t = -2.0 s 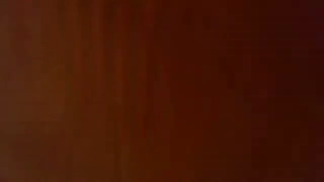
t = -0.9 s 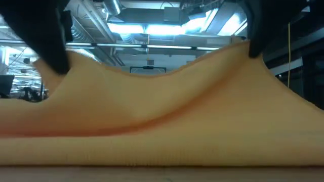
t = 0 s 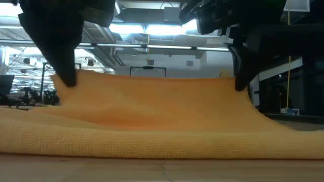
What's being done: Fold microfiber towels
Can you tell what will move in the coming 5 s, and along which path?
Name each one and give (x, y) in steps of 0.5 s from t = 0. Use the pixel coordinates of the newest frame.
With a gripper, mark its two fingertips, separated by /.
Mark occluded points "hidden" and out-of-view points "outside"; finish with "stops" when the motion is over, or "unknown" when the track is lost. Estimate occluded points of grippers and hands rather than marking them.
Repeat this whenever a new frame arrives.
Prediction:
orange microfiber towel: (159, 121) (157, 132) (157, 134) (157, 134) (157, 134) (157, 134) (157, 134) (153, 133) (136, 130) (124, 130) (128, 130)
robot's left gripper: (73, 87)/(73, 87) (77, 87)/(77, 88) (75, 74)/(76, 75) (87, 48)/(91, 43) (105, 33)/(110, 27) (104, 31)/(107, 25) (104, 31)/(107, 25) (104, 31)/(107, 25) (104, 31)/(107, 25) (102, 32)/(105, 26) (62, 20)/(66, 18)
robot's right gripper: (241, 88)/(240, 88) (242, 90)/(240, 87) (253, 65)/(250, 62) (298, 50)/(290, 49) outside outside (223, 46)/(224, 49) (243, 125)/(244, 123) (217, 129)/(216, 124) (179, 95)/(179, 93) (57, 40)/(65, 48)

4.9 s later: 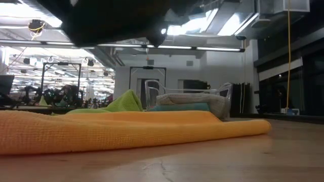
orange microfiber towel: (124, 130) (141, 130) (185, 133) (244, 138) (256, 138) stops
robot's left gripper: (70, 23)/(73, 20) (59, 18)/(64, 16) (60, 18)/(64, 16) (64, 16)/(69, 14) (81, 16)/(87, 13) outside outside (262, 97)/(288, 94) (227, 125)/(223, 140) (218, 171)/outside (220, 172)/outside
robot's right gripper: (68, 37)/(74, 44) (72, 128)/(79, 129) (222, 159)/(217, 158) outside outside outside outside outside outside outside outside

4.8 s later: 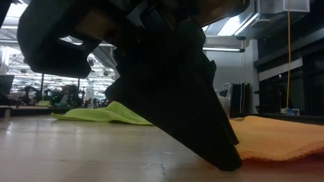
orange microfiber towel: (257, 137) (258, 134) (260, 132) (268, 99) (258, 108) (252, 116) (253, 122) stops
robot's left gripper: (219, 172)/outside (220, 170)/outside (220, 169)/(220, 169) (238, 96)/(238, 96) (207, 87)/(207, 87) (201, 97)/(201, 97) (189, 97)/(191, 102) (170, 70)/(174, 74) (159, 71)/(161, 74) (139, 70)/(140, 74) (131, 69)/(132, 74)
robot's right gripper: outside outside outside outside (291, 82)/(291, 81) (268, 99)/(268, 99) (264, 99)/(262, 91) (276, 73)/(275, 66) (310, 74)/(304, 67) (304, 20)/(287, 33) (289, 18)/(280, 27)

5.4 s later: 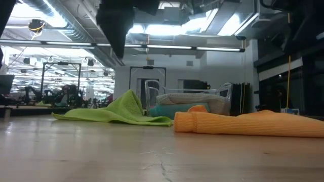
robot's left gripper: (120, 54)/(119, 58) (161, 69)/(161, 66) (179, 69)/(181, 64) (186, 69)/(190, 64) (186, 89)/(191, 85) (192, 105)/(199, 99) (192, 102)/(199, 98) (187, 108)/(198, 101) (184, 118)/(196, 114) (188, 115)/(197, 111) (190, 114)/(194, 112)
robot's right gripper: (300, 39)/(289, 49) (303, 60)/(291, 66) (302, 60)/(291, 67) (284, 62)/(276, 67) (280, 68)/(276, 75) (276, 67)/(272, 74) (276, 67)/(272, 75) (278, 69)/(274, 76) (280, 71)/(275, 77) (289, 81)/(285, 89) (284, 88)/(281, 97)

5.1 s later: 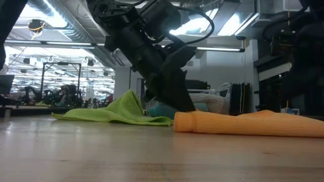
orange microfiber towel: (253, 124) (253, 124) (253, 124) (251, 123) (246, 115) (239, 111) (233, 109) (229, 109) (228, 113) (228, 116) (228, 118)
robot's left gripper: (191, 113)/(193, 112) (192, 113)/(192, 113) (192, 113)/(192, 113) (191, 112)/(191, 112) (200, 100)/(200, 100) (194, 97)/(194, 97) (192, 85)/(192, 85) (182, 94)/(182, 94) (183, 98)/(183, 98) (181, 103)/(183, 104) (182, 81)/(186, 81)
robot's right gripper: (283, 91)/(281, 99) (273, 106)/(274, 111) (271, 111)/(272, 114) (267, 111)/(267, 111) (251, 88)/(251, 88) (247, 85)/(247, 85) (243, 81)/(243, 81) (246, 84)/(246, 84) (246, 98)/(246, 97) (247, 101)/(248, 100) (245, 89)/(246, 86)

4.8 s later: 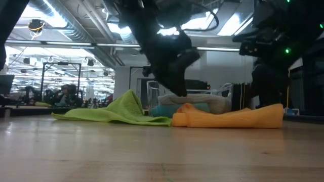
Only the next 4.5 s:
robot's left gripper: (181, 96)/(185, 96) (183, 79)/(187, 78) (185, 79)/(188, 78) (188, 80)/(192, 80) (192, 86)/(199, 87) (198, 99)/(201, 104) (194, 115)/(196, 125) (191, 122)/(193, 133) (186, 130)/(189, 137) (187, 134)/(187, 134)
robot's right gripper: (246, 97)/(247, 95) (257, 95)/(256, 94) (257, 90)/(255, 90) (254, 88)/(250, 87) (255, 88)/(250, 87) (281, 106)/(263, 99) (281, 110)/(258, 101) (284, 131)/(262, 120) (279, 132)/(261, 124) (269, 128)/(269, 128)

